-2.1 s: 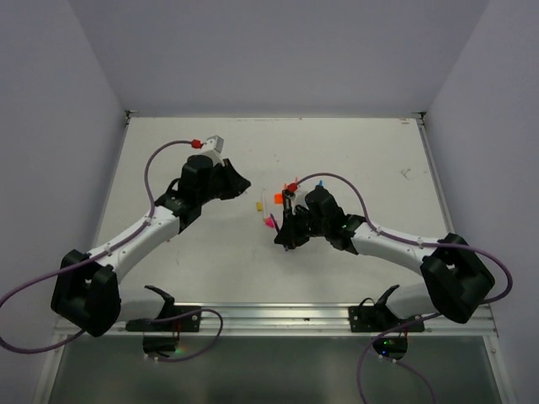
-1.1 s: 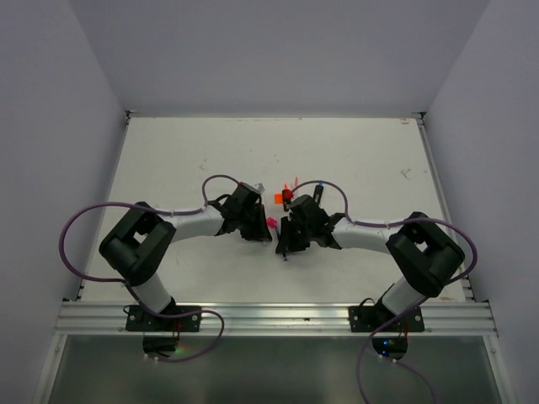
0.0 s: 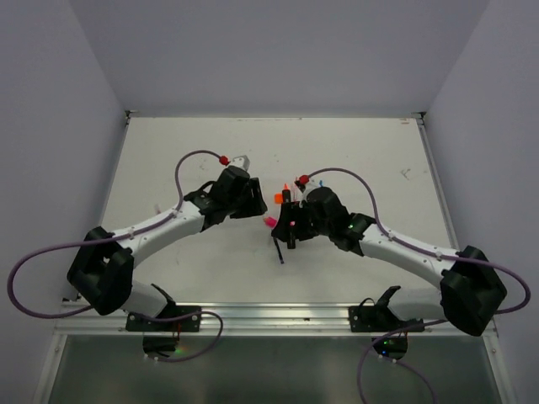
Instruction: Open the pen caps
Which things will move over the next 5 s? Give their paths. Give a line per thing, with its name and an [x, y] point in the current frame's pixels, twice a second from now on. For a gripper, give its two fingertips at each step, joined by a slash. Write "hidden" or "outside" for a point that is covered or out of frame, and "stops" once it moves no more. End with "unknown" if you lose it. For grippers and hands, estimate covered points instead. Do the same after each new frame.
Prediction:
red pen: [163, 225] [163, 225] [163, 225] [165, 224] [182, 217] [214, 208] [236, 211] [246, 214] [248, 214] stops
clear pen cap: [157, 210] hidden hidden [158, 209] [174, 202] [207, 190] [229, 192] [238, 193] [240, 193] stops
robot's left gripper: [249, 210]/[265, 208] [177, 207]/[205, 197] [150, 220]/[169, 211] [154, 212]/[163, 207] [169, 213]/[170, 212] [212, 186]/[212, 186] [233, 187]/[233, 187] [238, 191]/[239, 191] [229, 189]/[246, 183] [237, 180]/[247, 182] [249, 183]/[252, 187]
robot's right gripper: [273, 233]/[291, 229] [281, 227]/[306, 221] [287, 233]/[312, 226] [288, 237]/[313, 229] [283, 236]/[307, 227] [257, 224]/[278, 214] [233, 222]/[252, 212] [241, 217]/[243, 216] [246, 221]/[248, 221] [250, 219]/[252, 218] [246, 217]/[247, 216]

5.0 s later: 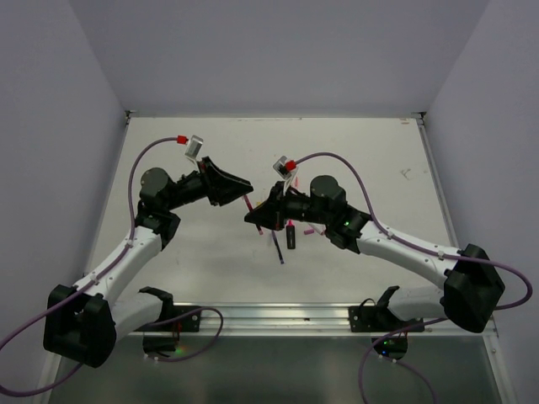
red pen: [252, 213] [252, 211] [251, 210] [262, 235] [273, 242] [274, 241] [267, 244] [262, 246] [257, 247] stops
clear pen cap: [243, 193] hidden hidden hidden [237, 203] [242, 222] [249, 237] [254, 239] stops
robot's left gripper: [250, 183]/[252, 187] [251, 184]/[251, 185] [248, 181]/[248, 182] [234, 148]/[235, 150] [237, 166]/[239, 166] [247, 224]/[250, 223] [250, 239]/[252, 238] [253, 236]/[258, 235] [249, 233]/[256, 232] [203, 179]/[230, 172] [129, 154]/[165, 141]
robot's right gripper: [246, 216]/[247, 215] [245, 215]/[246, 213] [244, 215]/[244, 213] [259, 251]/[260, 250] [269, 245]/[270, 244] [271, 243]/[273, 242] [262, 247]/[264, 246] [259, 247]/[265, 246] [259, 242]/[274, 239] [299, 187]/[330, 185] [380, 159]/[421, 163]

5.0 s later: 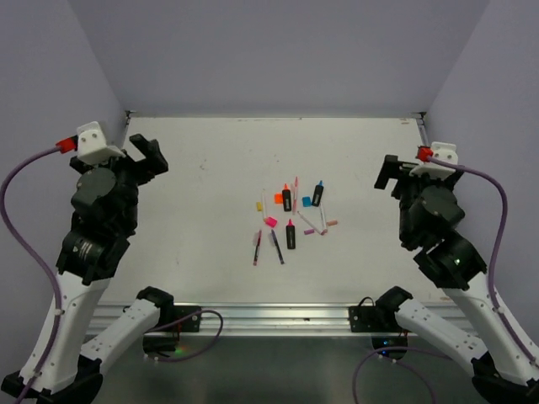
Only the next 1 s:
robot's left gripper: [117, 153]/[155, 140] [71, 158]/[112, 139] [69, 160]/[109, 140]
robot's right gripper: [389, 158]/[431, 163] [423, 159]/[470, 167] [423, 159]/[471, 166]

